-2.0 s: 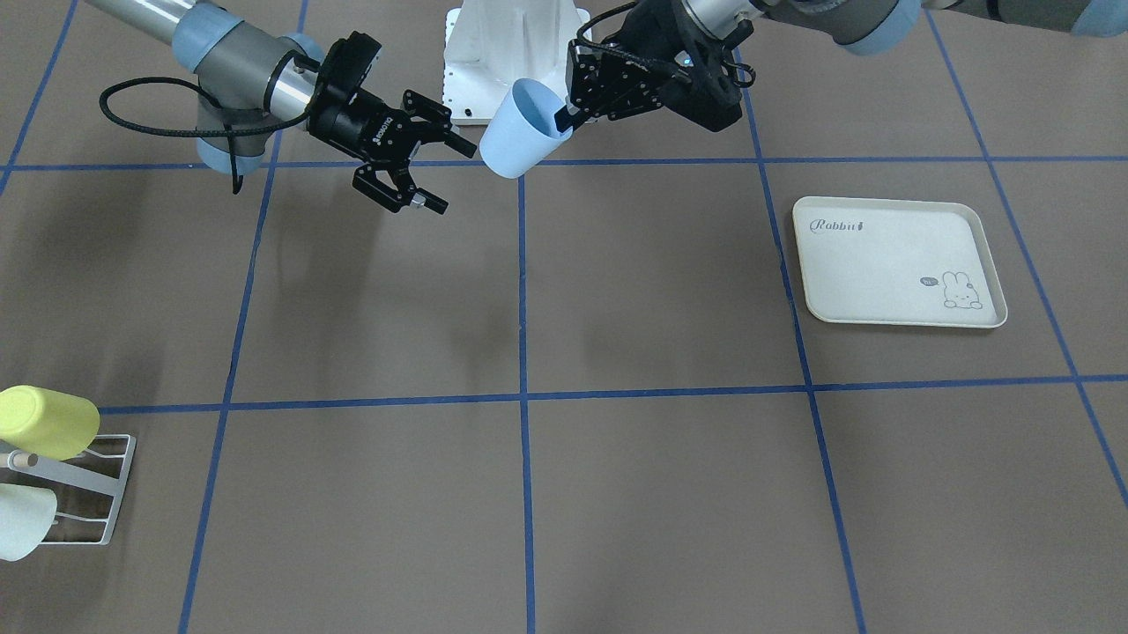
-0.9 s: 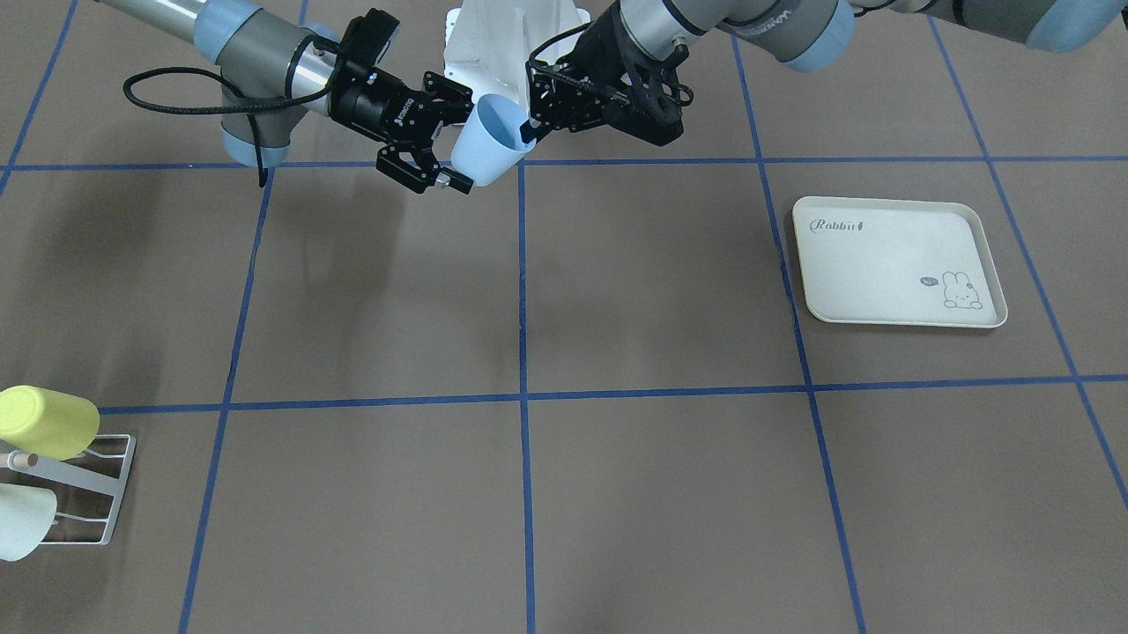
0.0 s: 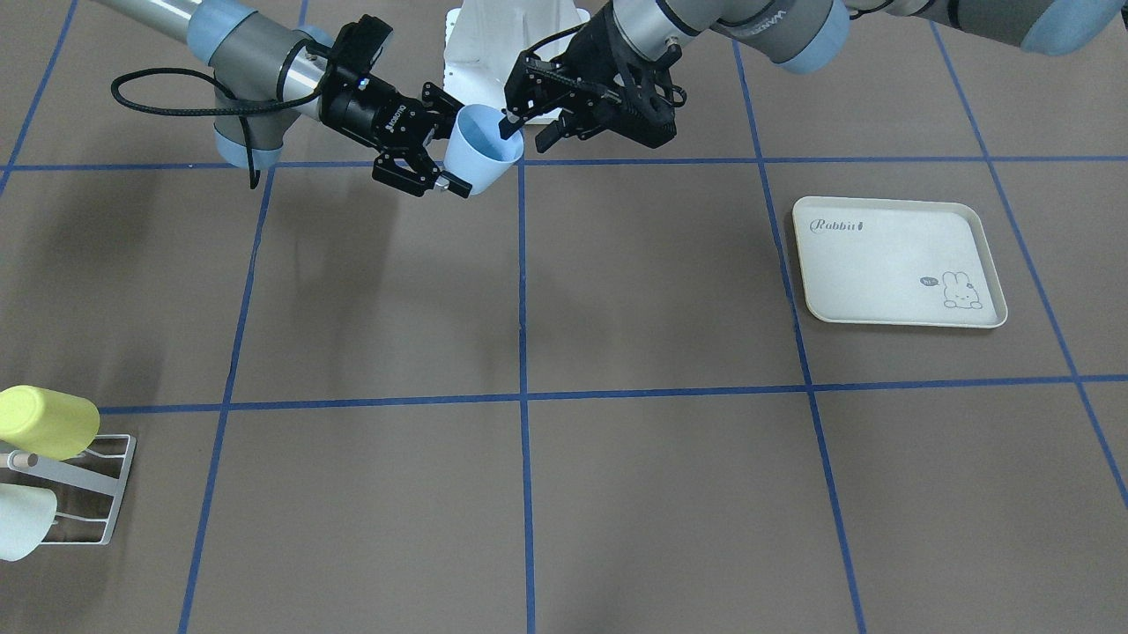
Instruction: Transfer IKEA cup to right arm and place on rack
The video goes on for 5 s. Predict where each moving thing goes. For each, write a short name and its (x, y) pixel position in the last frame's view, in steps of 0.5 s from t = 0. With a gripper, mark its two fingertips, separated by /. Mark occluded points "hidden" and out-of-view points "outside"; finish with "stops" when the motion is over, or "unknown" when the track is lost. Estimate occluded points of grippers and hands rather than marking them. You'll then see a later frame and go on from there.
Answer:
light blue cup: (481, 150) (422, 184) (362, 219) (328, 240) hidden hidden hidden hidden hidden hidden hidden
robot's left gripper: (536, 146)/(507, 135) (593, 171)/(534, 149) (679, 214)/(616, 202) (810, 233)/(744, 222) (893, 239)/(823, 227) (947, 240)/(875, 225) stops
robot's right gripper: (489, 155)/(469, 192) (475, 182)/(452, 217) (400, 217)/(371, 254) (262, 231)/(223, 273) (123, 263)/(75, 305) outside outside outside outside outside outside

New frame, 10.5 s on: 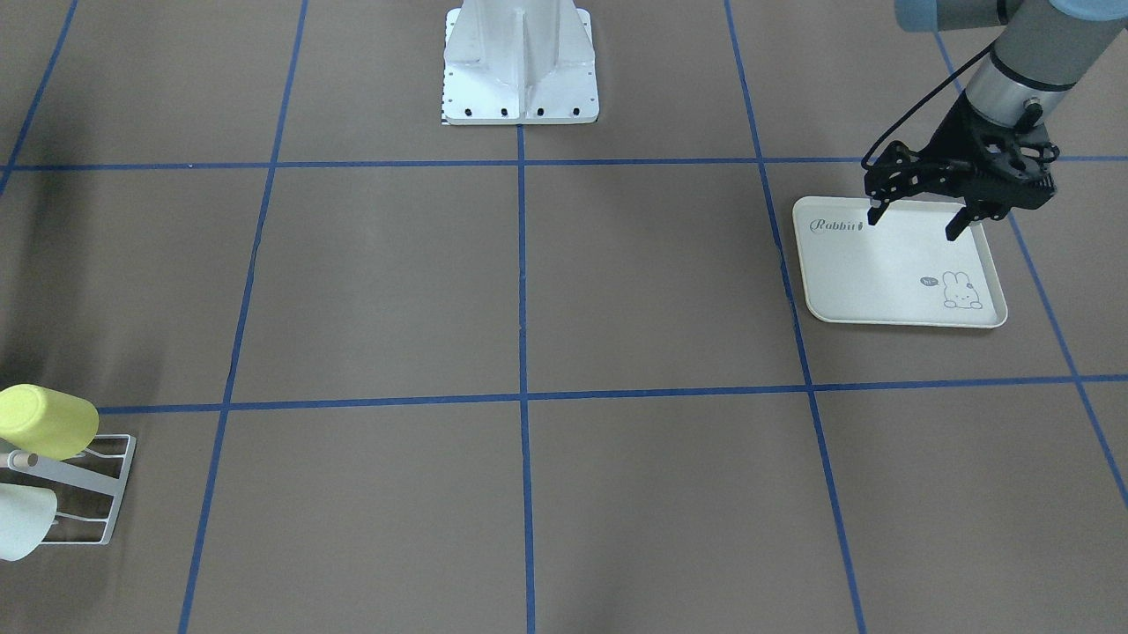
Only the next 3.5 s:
robot's left gripper: (949, 235)/(877, 220) (1059, 224)/(982, 208) outside outside outside outside stops

